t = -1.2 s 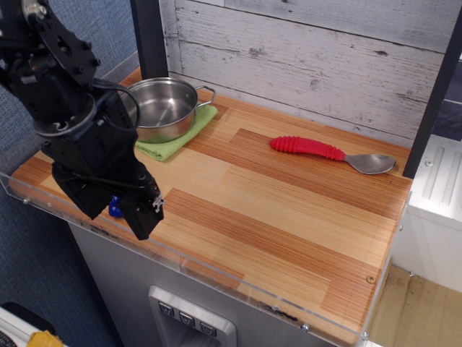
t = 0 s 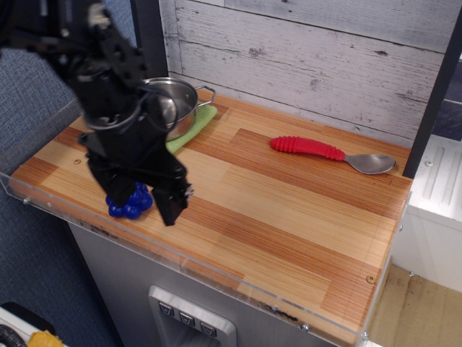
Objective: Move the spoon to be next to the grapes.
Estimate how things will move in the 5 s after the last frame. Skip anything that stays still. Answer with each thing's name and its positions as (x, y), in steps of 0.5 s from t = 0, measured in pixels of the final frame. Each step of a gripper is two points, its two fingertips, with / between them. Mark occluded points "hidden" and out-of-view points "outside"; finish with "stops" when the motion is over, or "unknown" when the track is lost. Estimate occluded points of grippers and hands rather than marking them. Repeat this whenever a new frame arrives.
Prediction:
red-handled metal spoon: (333, 155) (333, 155) (333, 155) (333, 155) (333, 155) (333, 152) (333, 147) (313, 130) (282, 129) (249, 160) (238, 189)
black robot gripper: (120, 206)/(170, 224) (191, 154)/(219, 184) (247, 132)/(264, 164) (281, 127)/(293, 158) (295, 130)/(306, 160) (297, 137)/(306, 160) (297, 143)/(302, 155) (276, 127)/(282, 138) (242, 127)/(248, 139) (207, 162)/(214, 173) (197, 201)/(208, 213)

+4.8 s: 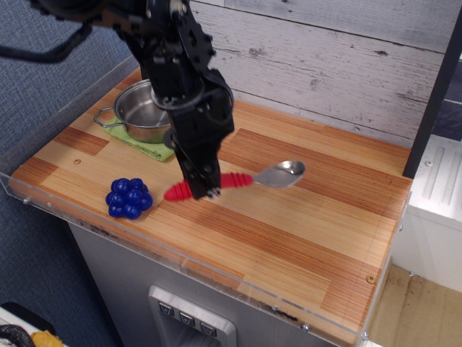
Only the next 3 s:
red-handled metal spoon: (235, 181) (240, 200) (236, 207) (232, 215) stops
black robot gripper: (193, 187)/(201, 198) (202, 217)/(216, 228) (201, 226)/(222, 236) (200, 235)/(228, 243) (194, 233)/(233, 242) (182, 218)/(240, 230) (186, 200)/(245, 214)

